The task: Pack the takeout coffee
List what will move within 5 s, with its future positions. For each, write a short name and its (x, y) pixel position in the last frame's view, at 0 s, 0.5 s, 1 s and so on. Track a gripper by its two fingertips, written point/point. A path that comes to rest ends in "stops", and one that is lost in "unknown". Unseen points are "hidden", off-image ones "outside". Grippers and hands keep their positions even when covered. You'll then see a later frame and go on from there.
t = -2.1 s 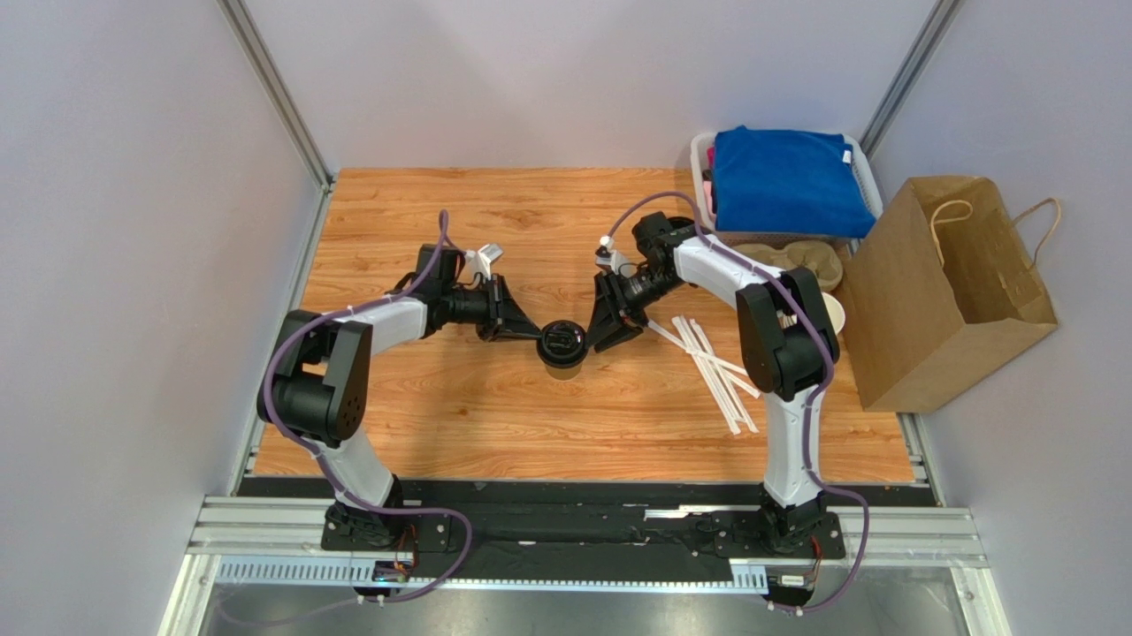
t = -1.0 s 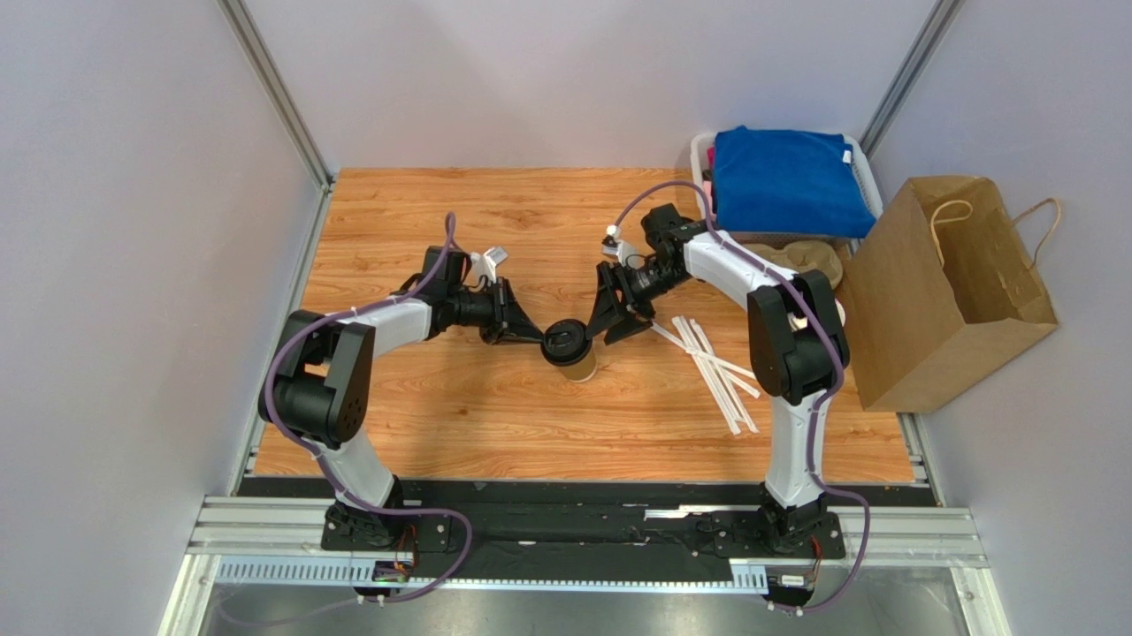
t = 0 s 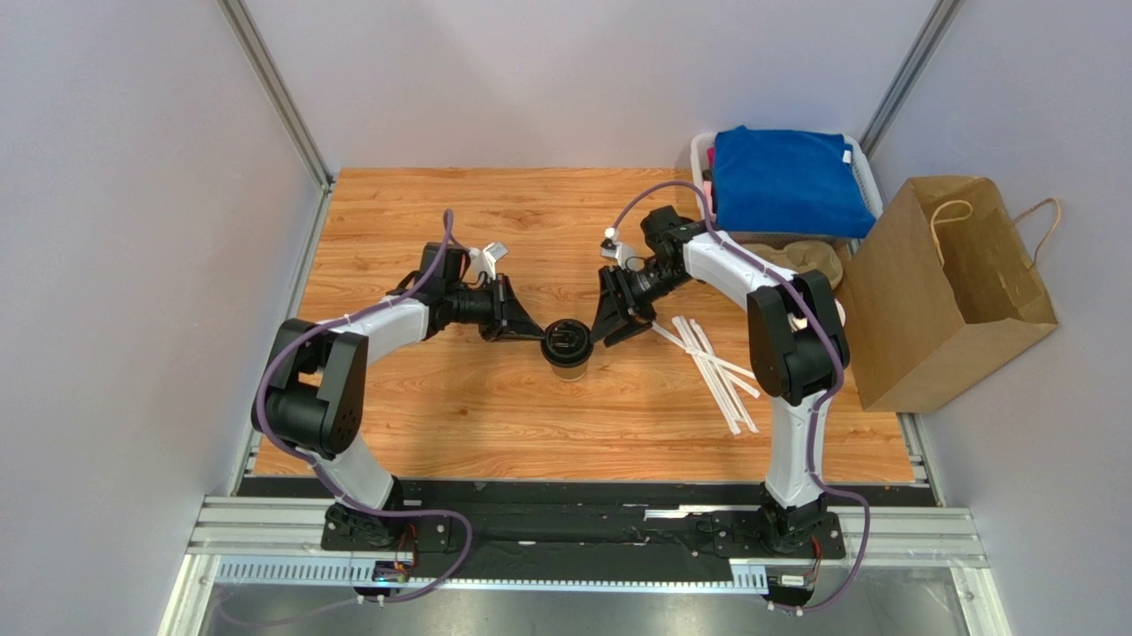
coffee cup with black lid: (566, 350) (566, 350) (566, 350) (566, 350) (564, 348) (550, 333) (522, 301) (502, 280) stops
robot's left gripper: (544, 335)/(544, 335) (541, 338)/(544, 336) (535, 335)/(548, 327) (513, 325)/(528, 315) (485, 323)/(498, 310) (464, 321)/(477, 306) (445, 316)/(457, 299) (428, 317)/(442, 302) (429, 320)/(443, 306) (445, 300)/(463, 297) (479, 287)/(497, 296)
robot's right gripper: (591, 340)/(605, 344) (593, 340)/(607, 343) (597, 329)/(613, 333) (608, 344)/(628, 343) (581, 386)/(604, 370) (555, 369)/(578, 351) (520, 330)/(544, 315) (497, 312)/(522, 296) (554, 278)/(582, 262) (718, 181)/(768, 165) (755, 262)/(796, 252)

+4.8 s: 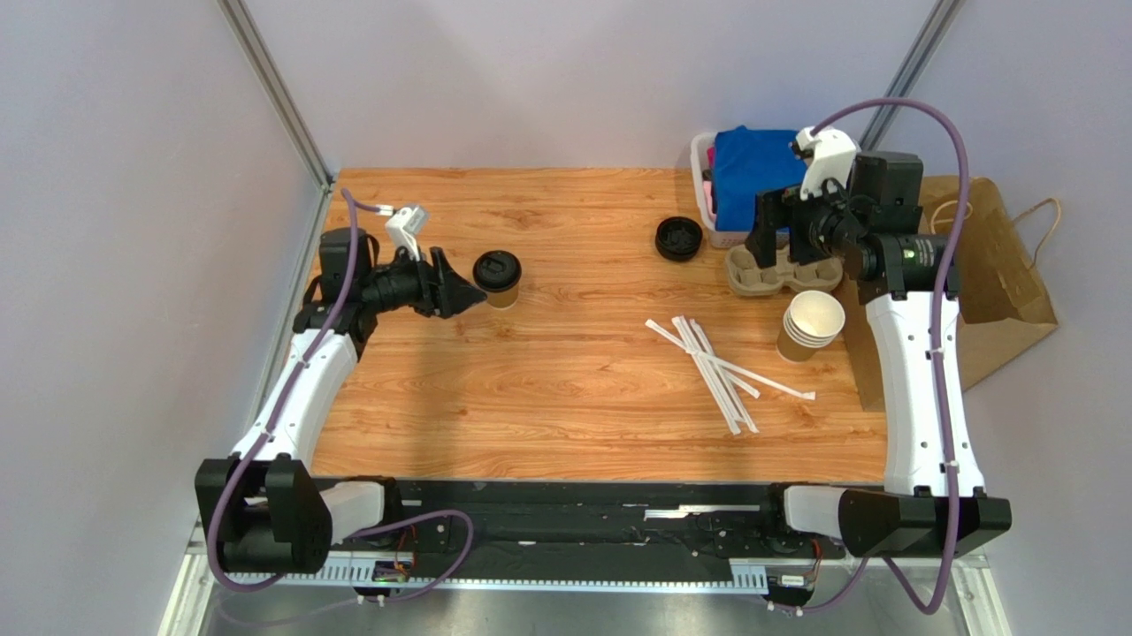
robot's right gripper: (749, 242)/(801, 229) (767, 262)/(787, 257) (775, 259)/(792, 254) (766, 285)/(783, 281) (742, 270)/(757, 264) (728, 276)/(741, 272) (728, 278)/(738, 275) (733, 277)/(733, 277) (735, 271)/(735, 271) (733, 269)/(741, 267) (732, 279)/(736, 279)

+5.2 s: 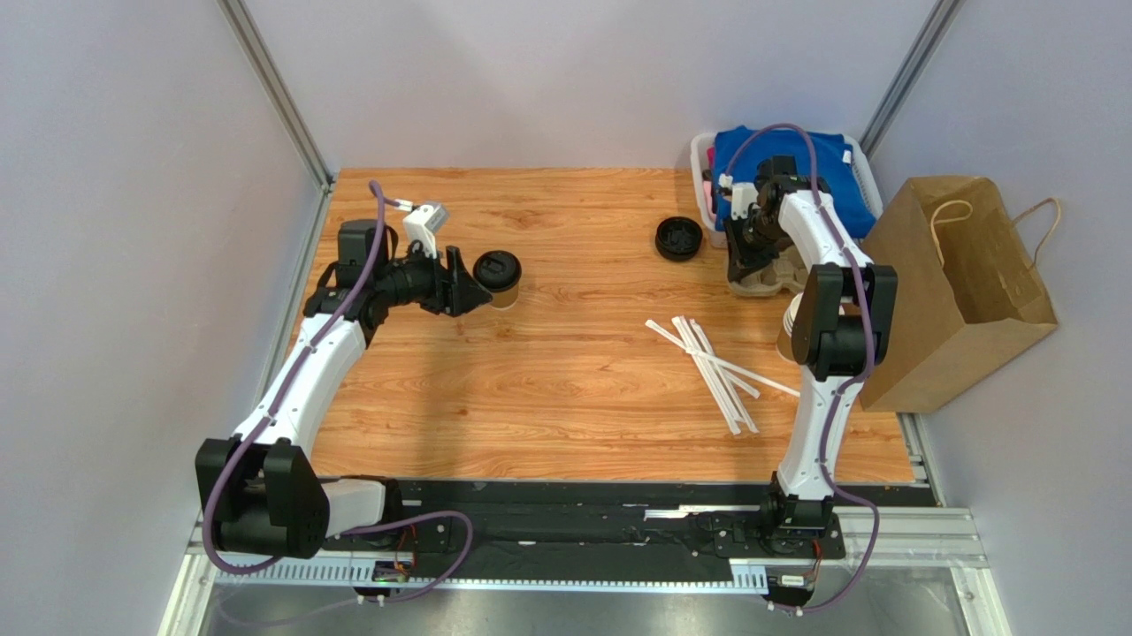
pulp cup carrier: (784, 267) (787, 265) (787, 263) (782, 263) (758, 261) (735, 263) (698, 267) (674, 273) (666, 277) (667, 279) (664, 258)
pulp cup carrier: (784, 270) (787, 269) (787, 267) (780, 267) (756, 265) (733, 266) (697, 271) (674, 276) (666, 281) stops
robot's left gripper: (473, 290)/(492, 297) (473, 290)/(492, 296) (473, 289)/(492, 295) (473, 288)/(493, 294) (476, 282)/(495, 287) (530, 268)/(547, 273) (569, 258)/(585, 258) (606, 261)/(620, 254) (616, 263)/(628, 254) (625, 259)/(628, 257) (631, 248)/(631, 248)
robot's right gripper: (733, 279)/(734, 279) (737, 272)/(737, 272) (747, 259)/(747, 259) (760, 247)/(760, 247) (759, 242)/(759, 242) (725, 243)/(725, 243) (662, 256)/(662, 256) (636, 263)/(636, 263) (628, 264)/(628, 264) (624, 266)/(624, 266) (613, 267)/(629, 262)

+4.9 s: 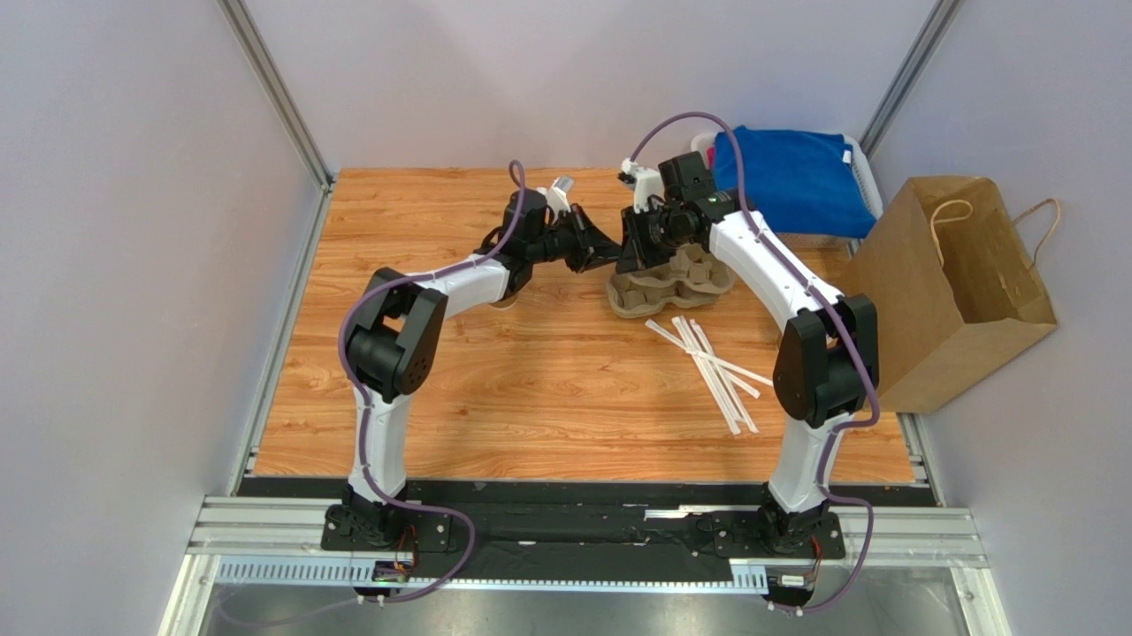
pulp cup carrier: (670, 276) (649, 218) (566, 164) (499, 154) (468, 156) (449, 164) (428, 205) (409, 259) (414, 276) stops
pulp cup carrier: (670, 284) (663, 286) (663, 290) (663, 290) (675, 290) (727, 280) (759, 277) stops
robot's left gripper: (630, 254)/(630, 254) (593, 215)/(593, 215) (496, 160)/(496, 160) (428, 162)/(428, 162) (411, 173)/(411, 173) (400, 178)/(400, 178) (374, 221)/(374, 221) (361, 270)/(361, 270) (359, 302)/(370, 284) (337, 267)/(359, 256) (337, 252)/(364, 247)
robot's right gripper: (619, 270)/(619, 270) (635, 238)/(659, 221) (649, 275)/(686, 256) (644, 298)/(683, 288) (653, 294)/(685, 288) (716, 281)/(745, 281) (741, 278)/(780, 281) (726, 254)/(773, 255) (745, 198)/(799, 188) (891, 210)/(964, 217) (916, 252)/(981, 264)

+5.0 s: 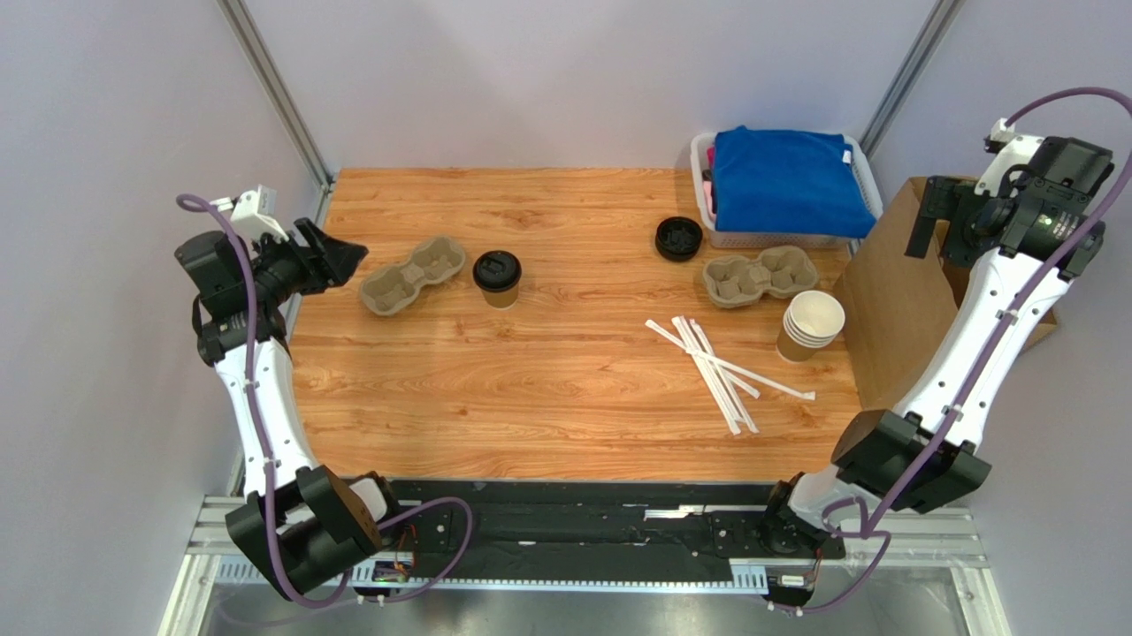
brown paper bag: (943, 293) (943, 293) (957, 214) (856, 156) (668, 283) (582, 317) (566, 319) stops
robot's left gripper: (338, 253)/(365, 248) (335, 246)/(362, 240) (333, 240)/(359, 233) (328, 231)/(355, 224) (326, 226)/(355, 220) (359, 240)/(389, 244) (371, 248)/(400, 248) (328, 297)/(348, 277) (337, 313)/(355, 287) (358, 324)/(366, 305) (370, 310)/(374, 298)
robot's right gripper: (917, 248)/(987, 261) (945, 264)/(945, 264) (998, 176)/(998, 176) (856, 109)/(856, 109) (643, 246)/(643, 246) (593, 318)/(593, 315) (610, 324)/(619, 263) (650, 191)/(692, 161) (638, 248)/(669, 231) (639, 260)/(663, 248) (639, 261)/(663, 249)

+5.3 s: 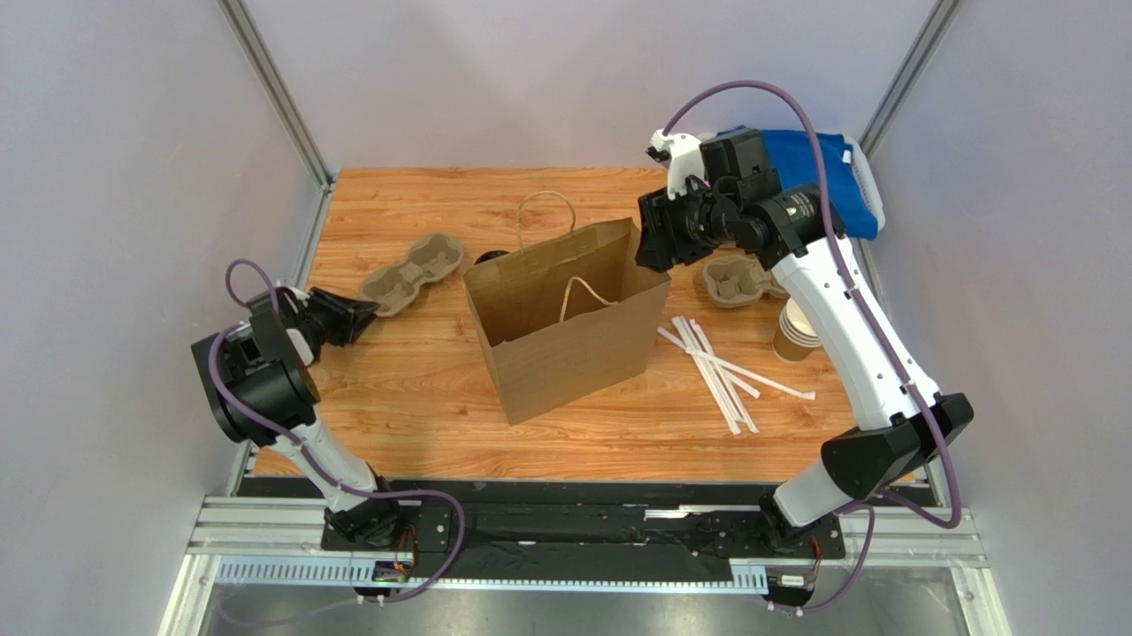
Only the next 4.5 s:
pulp cup carrier: (410, 274) (406, 271) (409, 279) (414, 287) (417, 290) (417, 290) (417, 290) (416, 289) (407, 278) (384, 243)
robot's left gripper: (374, 313)/(376, 304) (358, 285)/(358, 285) (361, 299)/(366, 295) (372, 320)/(380, 309) (365, 312)/(372, 302) (358, 305)/(366, 294) (361, 307)/(367, 298) (366, 303)/(370, 298) (361, 292)/(361, 292) (323, 247)/(323, 247)

